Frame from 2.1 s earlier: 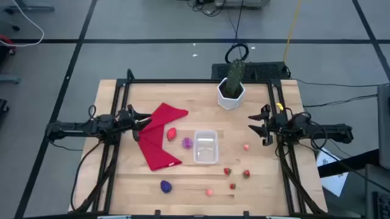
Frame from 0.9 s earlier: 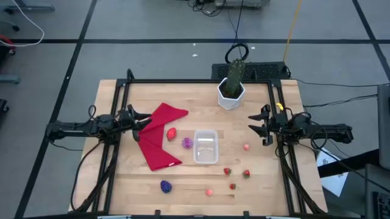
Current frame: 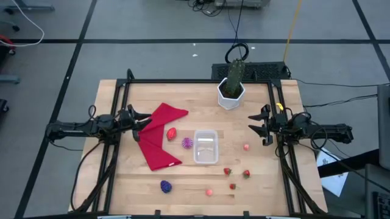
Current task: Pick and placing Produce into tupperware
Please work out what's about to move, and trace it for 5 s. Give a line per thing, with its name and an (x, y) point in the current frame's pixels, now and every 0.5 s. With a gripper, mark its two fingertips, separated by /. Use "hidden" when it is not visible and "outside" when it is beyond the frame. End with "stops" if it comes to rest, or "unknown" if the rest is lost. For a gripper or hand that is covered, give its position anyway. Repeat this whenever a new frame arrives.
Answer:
robot's left gripper: (152, 116)/(153, 120) (152, 116)/(153, 120) (152, 117)/(153, 121) (152, 116)/(153, 121) (152, 115)/(153, 119) (151, 114)/(152, 118) (150, 111)/(151, 115) (149, 111)/(150, 115) (146, 110)/(148, 114) (156, 118)/(158, 121) (165, 125)/(167, 127)

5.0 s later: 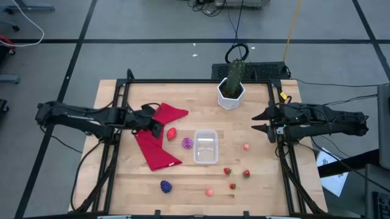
robot's left gripper: (163, 124)/(166, 126) (171, 124)/(173, 128) (156, 126)/(161, 128) (167, 130)/(171, 133) (168, 128)/(172, 131) (167, 129)/(174, 134) (164, 130)/(176, 137) (167, 128)/(178, 134) (167, 129)/(178, 135) (169, 133)/(179, 140) (169, 133)/(180, 139)

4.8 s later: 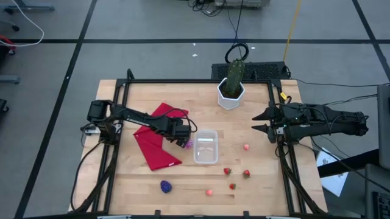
large red toy strawberry: hidden hidden hidden hidden hidden (180, 131) (193, 132) (203, 139) (206, 143) stops
robot's left gripper: (170, 133)/(180, 139) (170, 133)/(180, 139) (170, 133)/(179, 139) (171, 134)/(178, 138) (171, 133)/(178, 138) (176, 131)/(182, 138) (191, 128)/(195, 137) (199, 136)/(202, 146) (202, 140)/(204, 149) stops

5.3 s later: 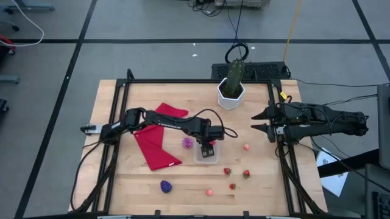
robot's left gripper: (206, 138)/(208, 147) (205, 139)/(207, 148) (205, 139)/(207, 148) (204, 139)/(207, 147) (202, 138)/(205, 146) (201, 138)/(205, 146) (202, 138)/(206, 146) (201, 136)/(206, 148) (201, 136)/(206, 148) (203, 136)/(207, 147) (188, 132)/(194, 144)

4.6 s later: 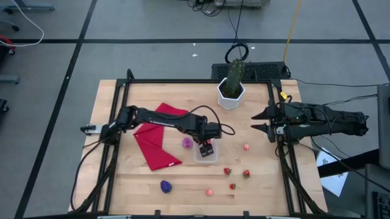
robot's left gripper: (203, 135)/(208, 147) (186, 133)/(191, 145) (177, 135)/(182, 146) (179, 133)/(181, 145) (184, 133)/(183, 146) (186, 141)/(184, 153) (189, 142)/(187, 154) (187, 142)/(185, 154) (187, 141)/(184, 154) (189, 138)/(187, 154) (189, 137)/(187, 153)

